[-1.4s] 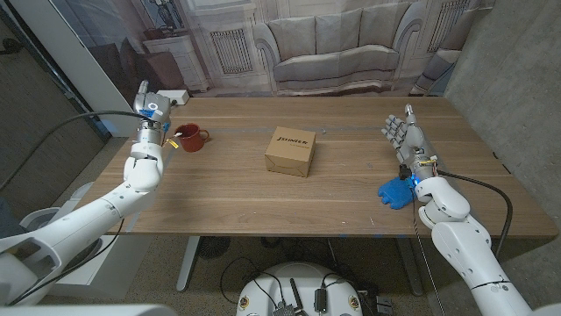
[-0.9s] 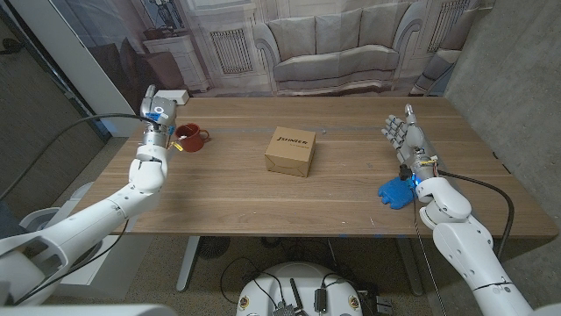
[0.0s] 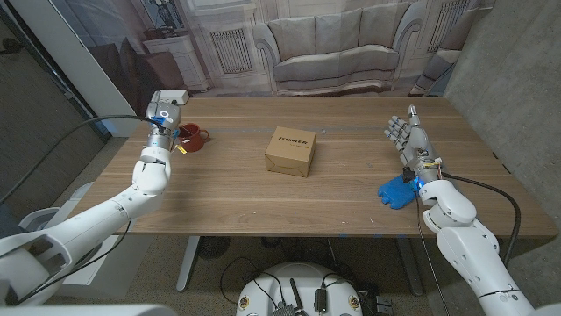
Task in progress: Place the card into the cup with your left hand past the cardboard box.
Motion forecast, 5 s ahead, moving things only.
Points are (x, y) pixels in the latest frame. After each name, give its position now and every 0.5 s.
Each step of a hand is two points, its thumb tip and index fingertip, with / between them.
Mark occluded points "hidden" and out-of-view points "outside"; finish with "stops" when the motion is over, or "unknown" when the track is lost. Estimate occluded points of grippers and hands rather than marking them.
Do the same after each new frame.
left robot hand: (176, 121)/(174, 114) (177, 121)/(175, 114) (177, 121)/(175, 114) (178, 122)/(177, 115) (180, 123)/(178, 116) (181, 124)/(179, 116) (180, 123)/(180, 114) (180, 122)/(179, 111) (180, 117)/(177, 106) (185, 112)/(177, 101) (190, 106)/(177, 94)

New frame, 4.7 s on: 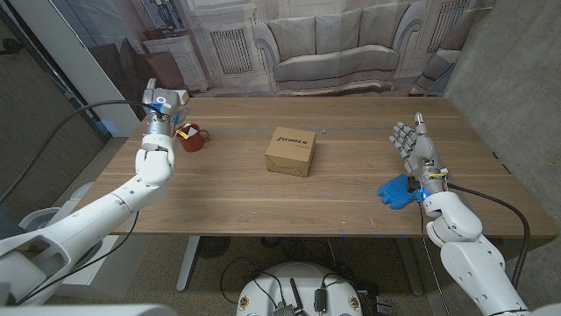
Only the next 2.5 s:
left robot hand: (188, 110)/(177, 98) (190, 104)/(177, 92) (191, 99)/(177, 85) (193, 96)/(178, 80) (195, 92)/(181, 77) (196, 89)/(179, 73)
right robot hand: (418, 113)/(399, 123) (418, 111)/(399, 121) (420, 108)/(401, 119) (424, 105)/(405, 115) stops

